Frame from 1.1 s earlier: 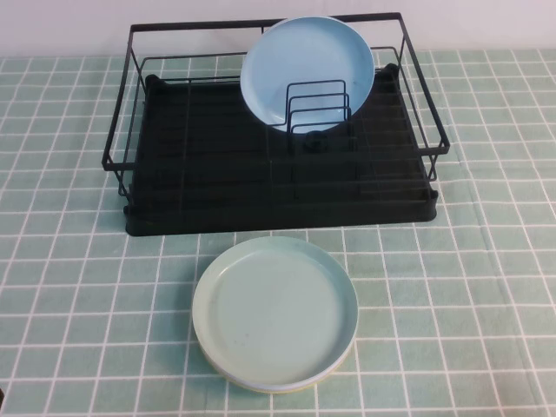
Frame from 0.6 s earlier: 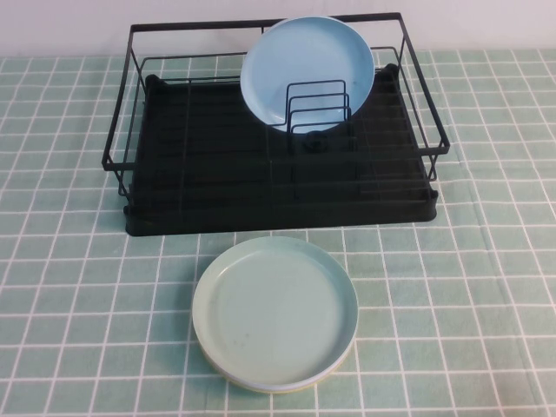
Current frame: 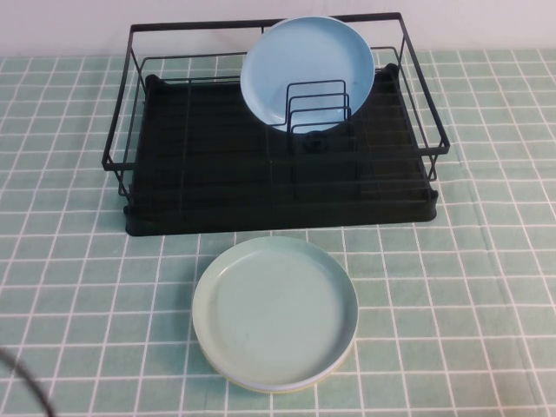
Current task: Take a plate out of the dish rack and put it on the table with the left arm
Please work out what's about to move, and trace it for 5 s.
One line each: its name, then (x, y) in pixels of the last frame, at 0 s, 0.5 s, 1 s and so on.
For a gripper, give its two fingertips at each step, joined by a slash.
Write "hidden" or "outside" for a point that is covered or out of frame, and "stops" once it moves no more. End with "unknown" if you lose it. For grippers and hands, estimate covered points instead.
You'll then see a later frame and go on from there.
light blue plate: (308, 75) (308, 75) (308, 75) (308, 75) (308, 75) (313, 54) (318, 34) (300, 112) (276, 216) (262, 285) (271, 293)
robot's left gripper: outside (75, 68)/(75, 68) (155, 21)/(177, 39) (234, 17)/(262, 47) (245, 34)/(274, 59) (251, 42)/(279, 60) (260, 29)/(261, 29) outside (180, 139)/(181, 139) (190, 257)/(190, 257) (205, 256)/(205, 256)

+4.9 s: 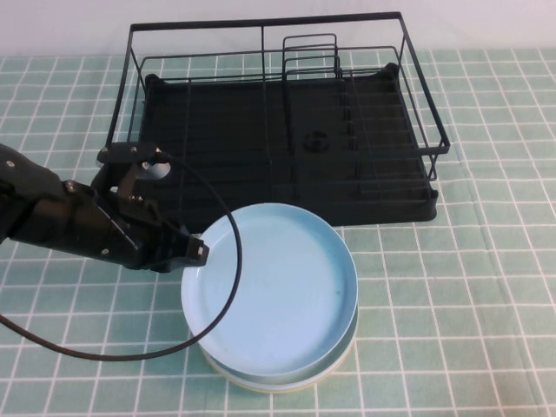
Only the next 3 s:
light blue plate: (269, 289) (276, 309) stops
robot's left gripper: (204, 255)/(204, 255) (207, 255)/(224, 262) (150, 160)/(152, 162) (70, 253)/(70, 254) (70, 355)/(70, 355) (4, 338)/(5, 338) outside

